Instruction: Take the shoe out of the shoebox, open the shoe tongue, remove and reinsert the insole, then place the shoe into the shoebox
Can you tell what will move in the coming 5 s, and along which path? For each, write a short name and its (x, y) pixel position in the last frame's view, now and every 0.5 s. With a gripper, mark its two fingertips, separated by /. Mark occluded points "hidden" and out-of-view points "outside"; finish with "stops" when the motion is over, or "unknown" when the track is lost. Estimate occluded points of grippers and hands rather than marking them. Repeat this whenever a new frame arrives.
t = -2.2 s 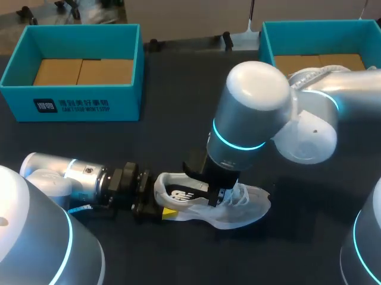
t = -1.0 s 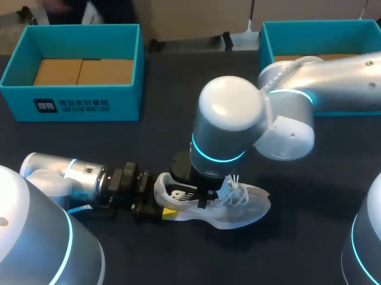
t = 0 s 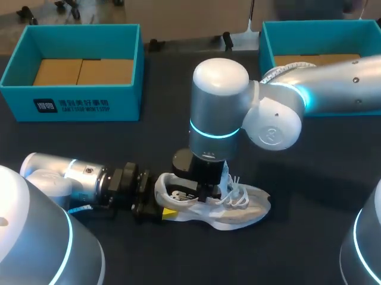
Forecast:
black insole with white logo: (213, 202) (213, 202) (212, 201) (211, 199) (210, 196) (203, 194) (192, 191) stops
robot's right gripper: (203, 209)/(206, 198) (203, 212)/(205, 206) (203, 205)/(203, 204) (208, 195)/(208, 194) (211, 189)/(211, 188) (201, 186)/(201, 185) (188, 184)/(188, 183) (188, 184)/(185, 172) (189, 184)/(187, 173) (186, 185)/(185, 178) (187, 182)/(187, 175)

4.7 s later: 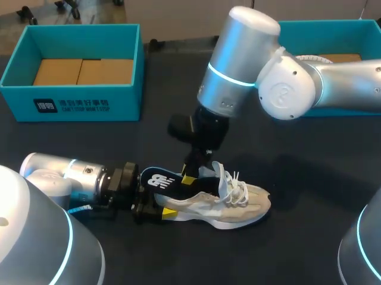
black insole with white logo: (191, 190) (191, 190) (191, 190) (191, 190) (190, 190) (187, 188) (179, 180) (168, 169) (163, 160) (159, 145) (168, 129)
robot's right gripper: (186, 184)/(185, 178) (188, 184)/(187, 176) (185, 188)/(184, 179) (184, 193)/(182, 184) (183, 194)/(182, 188) (179, 189)/(179, 188) (178, 186)/(178, 186) (159, 172)/(159, 171) (156, 166)/(156, 165) (145, 132)/(145, 132) (153, 124)/(152, 123)

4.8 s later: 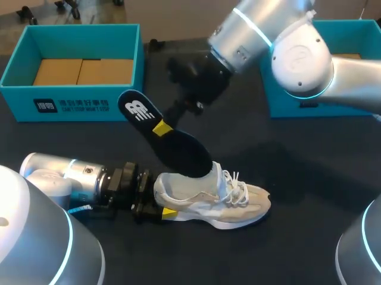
black insole with white logo: (166, 136) (172, 115) (178, 94) (199, 86) (224, 80) (246, 83) (258, 87) (265, 92) (268, 89) (270, 91) (271, 96)
robot's right gripper: (156, 134)/(156, 133) (156, 94)/(156, 94) (169, 94)/(169, 93) (201, 79)/(200, 78) (216, 78)/(216, 77) (243, 81)/(242, 81) (250, 87)/(249, 86) (259, 91)/(259, 90) (264, 86)/(264, 85) (267, 89)/(266, 88) (268, 95)/(268, 94)

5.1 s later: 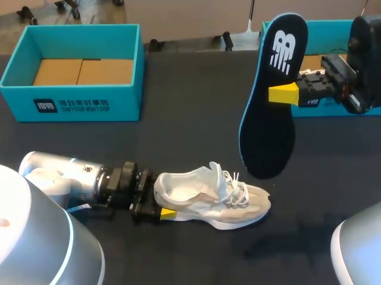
robot's left gripper: (181, 187)/(176, 212) (176, 187)/(171, 212) (173, 186)/(168, 212) (164, 186)/(159, 212) (161, 185)/(157, 210) (154, 183)/(152, 207) (149, 185)/(148, 211) (149, 183)/(147, 210) (149, 179)/(148, 206) (152, 182)/(151, 211) (154, 180)/(154, 209)

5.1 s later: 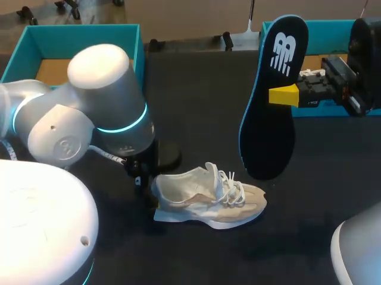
white and beige sneaker: (207, 199) (207, 199) (207, 199) (207, 199) (207, 199) (208, 199) (208, 199) (203, 200) (196, 200) (188, 202) (179, 203)
robot's left gripper: (156, 178)/(156, 207) (163, 160)/(165, 189) (180, 156)/(182, 184) (186, 168)/(187, 191) (189, 178)/(189, 187) (190, 177)/(191, 189) (191, 182)/(191, 183) (194, 176)/(193, 178) (186, 173)/(185, 175) (185, 170)/(184, 172) (183, 171)/(181, 172)

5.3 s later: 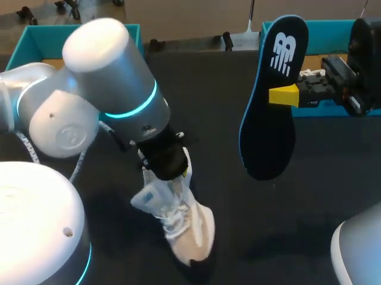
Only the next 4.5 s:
white and beige sneaker: (176, 205) (175, 209) (177, 211) (183, 212) (188, 212) (191, 212) stops
robot's left gripper: (182, 174)/(180, 175) (182, 176)/(180, 177) (189, 184)/(187, 185) (194, 187)/(192, 187) (201, 190)/(199, 191) (205, 190)/(202, 190) (221, 177)/(195, 183) (225, 144)/(195, 158) (215, 117)/(190, 136) (205, 103)/(186, 123)

